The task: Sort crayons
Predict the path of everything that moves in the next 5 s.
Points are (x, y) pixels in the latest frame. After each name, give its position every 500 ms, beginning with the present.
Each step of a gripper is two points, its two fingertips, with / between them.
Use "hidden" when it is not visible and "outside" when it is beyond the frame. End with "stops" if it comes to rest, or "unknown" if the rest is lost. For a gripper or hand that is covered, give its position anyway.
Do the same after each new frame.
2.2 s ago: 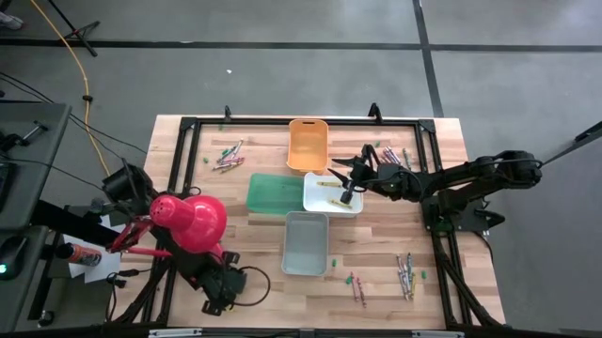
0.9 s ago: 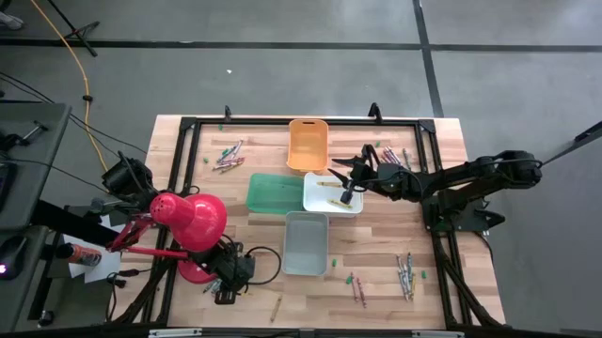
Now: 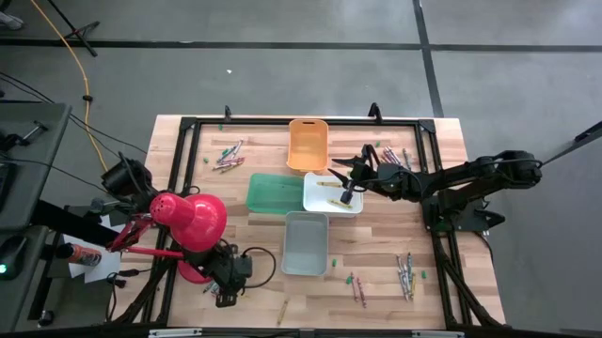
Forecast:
yellow crayon: hidden hidden hidden hidden hidden hidden hidden (299, 184) (306, 186) (314, 188) (315, 187)
robot's left gripper: (237, 279)/(236, 289) (237, 278)/(237, 288) (237, 276)/(238, 279) (238, 279)/(238, 279) (245, 272)/(245, 272) (254, 263)/(254, 263) (273, 226)/(273, 226) (294, 183)/(294, 183) (313, 190)/(313, 190) (316, 185)/(316, 185) (316, 183)/(316, 183)
robot's right gripper: (328, 168)/(332, 160) (328, 169)/(332, 161) (328, 169)/(332, 161) (328, 169)/(332, 161) (328, 169)/(332, 161) (328, 170)/(332, 162) (329, 170)/(332, 162) (328, 167)/(331, 159) (327, 164)/(331, 156) (324, 177)/(326, 168) (324, 181)/(326, 173)

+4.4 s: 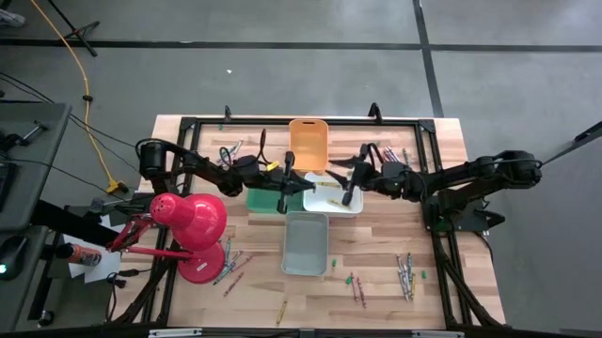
robot's left gripper: (316, 186)/(316, 186) (316, 183)/(316, 183) (316, 180)/(316, 186) (307, 168)/(307, 179) (284, 161)/(284, 172) stops
robot's right gripper: (325, 172)/(328, 163) (324, 181)/(326, 173) (324, 181)/(326, 173) (325, 184)/(327, 176) (333, 180)/(335, 172) (384, 164)/(391, 160) (385, 172)/(391, 169) (388, 176)/(394, 172) (390, 174)/(391, 174) (373, 166)/(373, 166) (349, 182)/(349, 182)

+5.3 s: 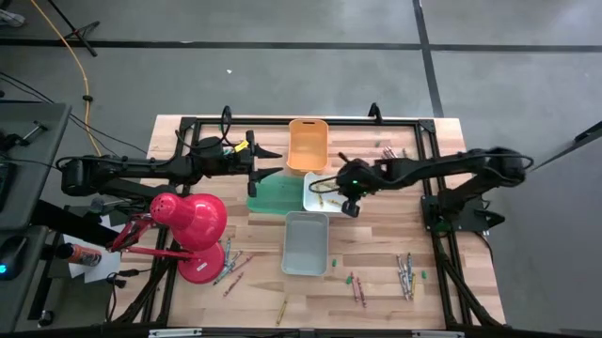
pink desk lamp: (184, 235) (184, 235) (184, 235) (184, 235) (184, 235) (184, 235) (184, 235) (184, 235) (184, 236) (187, 244) (193, 255)
robot's left gripper: (282, 156)/(283, 167) (282, 157)/(283, 168) (282, 157)/(283, 168) (282, 157)/(283, 168) (282, 157)/(283, 168) (282, 159)/(283, 170) (282, 160)/(283, 170) (282, 159)/(283, 169) (283, 188)/(282, 199) (268, 248)/(263, 259) (274, 259)/(270, 269)
robot's right gripper: (340, 192)/(340, 192) (338, 201)/(338, 201) (339, 200)/(339, 200) (339, 202)/(339, 198) (340, 204)/(341, 194) (341, 191)/(343, 179) (364, 183)/(370, 171) (363, 183)/(368, 171) (346, 165)/(352, 154) (351, 163)/(358, 154) (347, 177)/(352, 168)

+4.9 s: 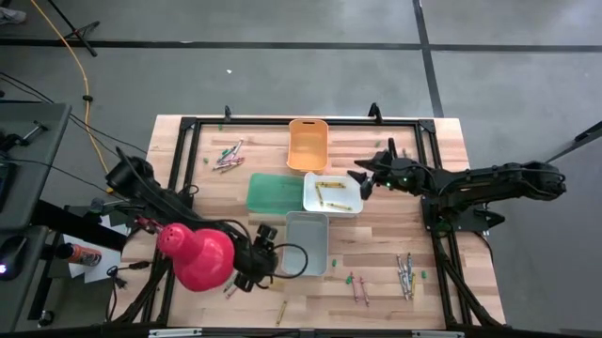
robot's left gripper: (275, 255)/(270, 265) (279, 290)/(277, 301) (276, 310)/(278, 319) (279, 298)/(282, 307) (284, 298)/(286, 308) (284, 309)/(283, 311) (285, 310)/(285, 310) (286, 314)/(286, 314) (282, 312)/(282, 312) (270, 294)/(270, 294) (243, 298)/(244, 302)
robot's right gripper: (347, 172)/(354, 163) (345, 194)/(349, 184) stops

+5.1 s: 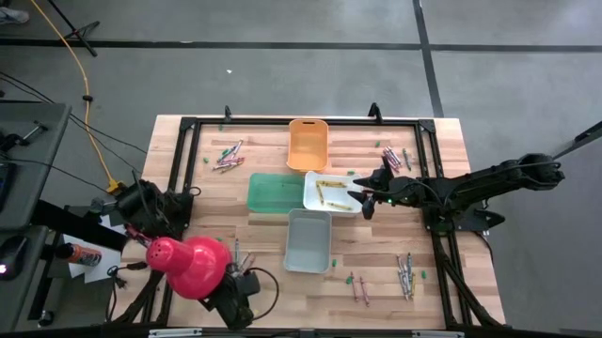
yellow crayon: hidden hidden hidden hidden hidden hidden hidden hidden (297, 183) (307, 183) (317, 182)
pink desk lamp: (186, 263) (185, 256) (185, 254) (185, 254) (190, 253) (196, 250) stops
robot's left gripper: (244, 295)/(246, 302) (240, 291)/(247, 301) (237, 293)/(242, 302) (239, 295)/(239, 295) (255, 296)/(255, 296) (264, 235)/(264, 235) (267, 195)/(267, 195) (279, 189)/(279, 189) (301, 177)/(301, 177) (309, 183)/(309, 183) (320, 178)/(320, 178)
robot's right gripper: (348, 192)/(353, 182) (348, 192)/(353, 182) (348, 192)/(353, 182) (348, 192)/(353, 182) (348, 192)/(353, 182) (348, 192)/(354, 182) (349, 192)/(354, 182) (349, 193)/(354, 183) (350, 188)/(356, 179) (336, 185)/(341, 174) (340, 173)/(345, 159)

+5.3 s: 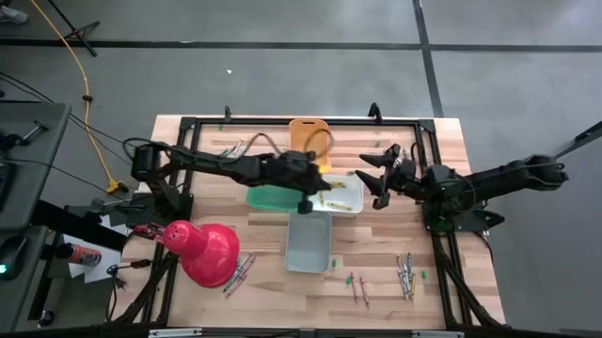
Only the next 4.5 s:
robot's left gripper: (330, 187)/(330, 187) (333, 190)/(333, 190) (328, 192)/(328, 192) (325, 193)/(325, 196) (324, 175)/(324, 186) (326, 158)/(327, 169) (299, 160)/(300, 171) (275, 144)/(280, 153) (227, 148)/(235, 153) (223, 165)/(230, 171)

